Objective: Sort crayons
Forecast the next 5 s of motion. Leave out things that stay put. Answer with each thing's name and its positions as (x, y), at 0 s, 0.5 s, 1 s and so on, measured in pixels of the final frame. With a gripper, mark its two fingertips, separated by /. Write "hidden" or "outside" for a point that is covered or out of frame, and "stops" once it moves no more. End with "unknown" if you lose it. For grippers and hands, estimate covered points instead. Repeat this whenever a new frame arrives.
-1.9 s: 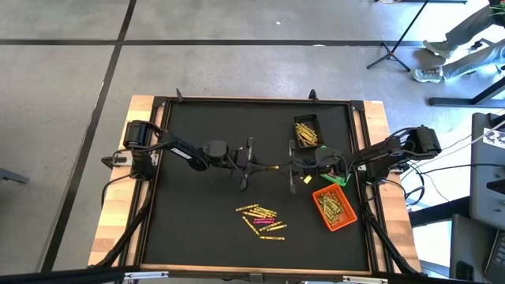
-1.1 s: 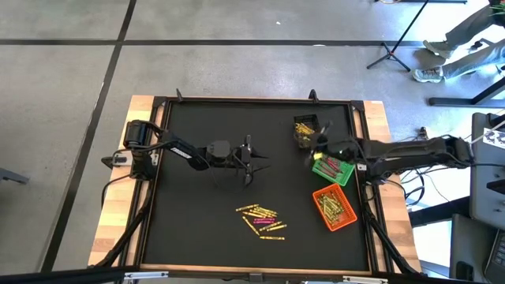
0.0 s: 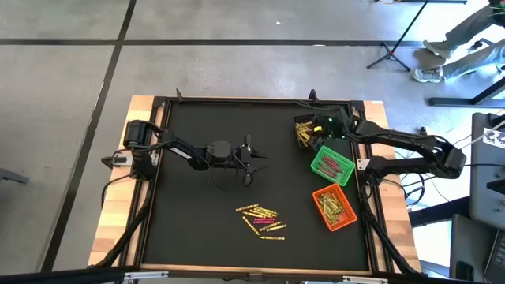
yellow crayon: (247, 207) (247, 207) (247, 207) (247, 207) (247, 206) (249, 203) (256, 196) (265, 191) (273, 190) (278, 188) (289, 171)
left gripper: (269, 158)/(270, 166) (265, 172)/(265, 181) (253, 201)/(252, 210) (248, 202)/(248, 210) (245, 203)/(246, 209) (246, 202)/(247, 205) (251, 197)/(252, 199) (260, 191)/(260, 194) (268, 189)/(269, 192) (273, 187)/(274, 191) (273, 185)/(273, 192)
right gripper: (303, 120)/(303, 128) (295, 157)/(299, 167) (290, 188)/(298, 199) (290, 196)/(299, 207) (290, 200)/(299, 210) (288, 196)/(296, 207) (287, 188)/(295, 204) (285, 181)/(292, 200) (280, 182)/(286, 197) (278, 184)/(281, 192) (288, 170)/(288, 173)

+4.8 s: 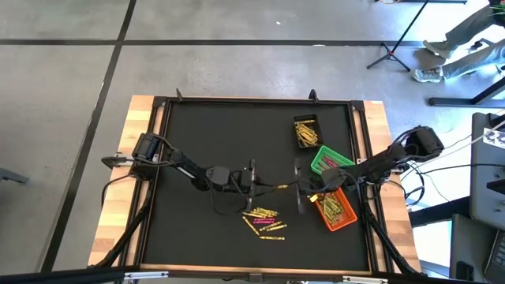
yellow crayon: (279, 187) (300, 153) (303, 132) stops
left gripper: (273, 186)/(274, 192) (273, 185)/(272, 193) (272, 185)/(271, 193) (269, 188)/(269, 194) (265, 196)/(264, 200) (262, 202)/(260, 207) (261, 204)/(259, 210) stops
right gripper: (279, 185)/(279, 189) (299, 152)/(299, 155) (301, 131)/(301, 134) (304, 135)/(302, 145) (298, 171)/(302, 180) (283, 201)/(289, 209) (273, 207)/(277, 214) stops

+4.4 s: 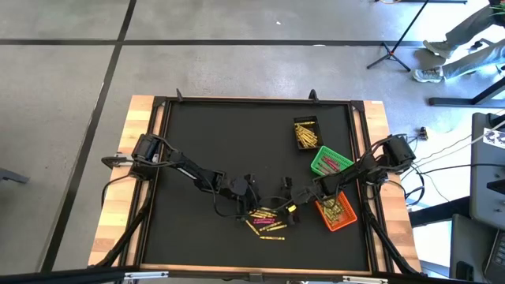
greenish-yellow crayon: (267, 210) (266, 210) (266, 209) (266, 209) (265, 208) (265, 205) (264, 200) (262, 196) (260, 192) (284, 195) (309, 198)
left gripper: (260, 205)/(258, 211) (260, 205)/(258, 211) (260, 205)/(258, 211) (260, 205)/(258, 210) (260, 205)/(259, 208) (261, 202)/(259, 205) (260, 198)/(259, 201) (257, 194)/(256, 197) (253, 190)/(253, 193) (254, 190)/(251, 195) (255, 189)/(248, 198)
right gripper: (269, 208)/(272, 215) (270, 209)/(273, 215) (271, 209)/(274, 215) (272, 209)/(275, 215) (274, 207)/(277, 215) (273, 203)/(276, 212) (270, 195)/(272, 206) (265, 192)/(267, 202) (261, 189)/(262, 197) (285, 193)/(286, 199) (309, 196)/(309, 200)

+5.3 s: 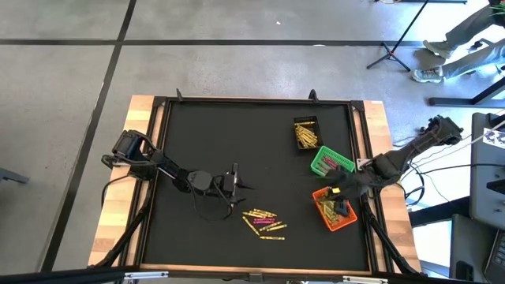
yellow crayon: (265, 212) (265, 212) (265, 212) (265, 212) (265, 212) (265, 212) (266, 209) (266, 207) (269, 203) (281, 182) (297, 150)
right gripper: (323, 198)/(324, 201) (325, 200)/(327, 204) (323, 198)/(327, 207) (301, 196)/(307, 211) (273, 204)/(277, 215) (266, 207)/(267, 215) (267, 206)/(268, 212) (268, 205)/(268, 209) (272, 201)/(272, 204) (285, 181)/(285, 184) (300, 150)/(299, 153)

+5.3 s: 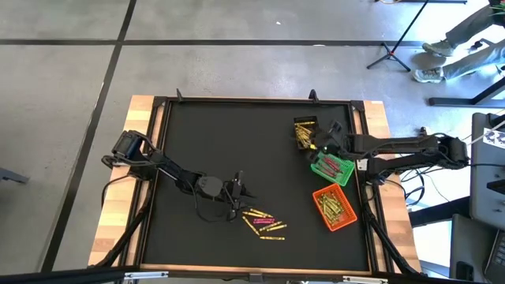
yellow crayon: (261, 213) (261, 213) (261, 213) (261, 213) (261, 213) (261, 213) (261, 212) (262, 207) (273, 195) (287, 165) (304, 131)
right gripper: (306, 134)/(305, 137) (305, 129)/(304, 137) (300, 138)/(300, 148) (289, 164)/(291, 175) (272, 197)/(276, 207) (263, 209)/(264, 216) (263, 210)/(264, 214) (266, 205)/(267, 209) (277, 193)/(278, 196) (291, 164)/(291, 168) (304, 127)/(303, 136)

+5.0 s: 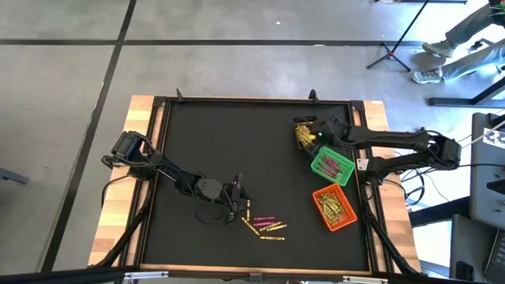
yellow crayon: (248, 210) (248, 210) (248, 210) hidden hidden hidden hidden (243, 211) (247, 206) (253, 200) (258, 193)
left gripper: (252, 201)/(246, 210) (252, 201)/(248, 209) (250, 204)/(244, 213) (252, 208)/(244, 213) (251, 210)/(244, 213) (247, 211)/(243, 214) (243, 212)/(240, 214) (243, 209)/(241, 211) (247, 204)/(245, 207) (253, 198)/(252, 201) (259, 191)/(258, 195)
right gripper: (304, 127)/(303, 136) (291, 155)/(294, 165) (280, 192)/(286, 202) (278, 199)/(284, 208) (278, 199)/(284, 208) (277, 199)/(283, 208) (276, 199)/(282, 208) (276, 199)/(282, 208) (275, 197)/(281, 207) (271, 192)/(278, 205) (267, 187)/(275, 202)

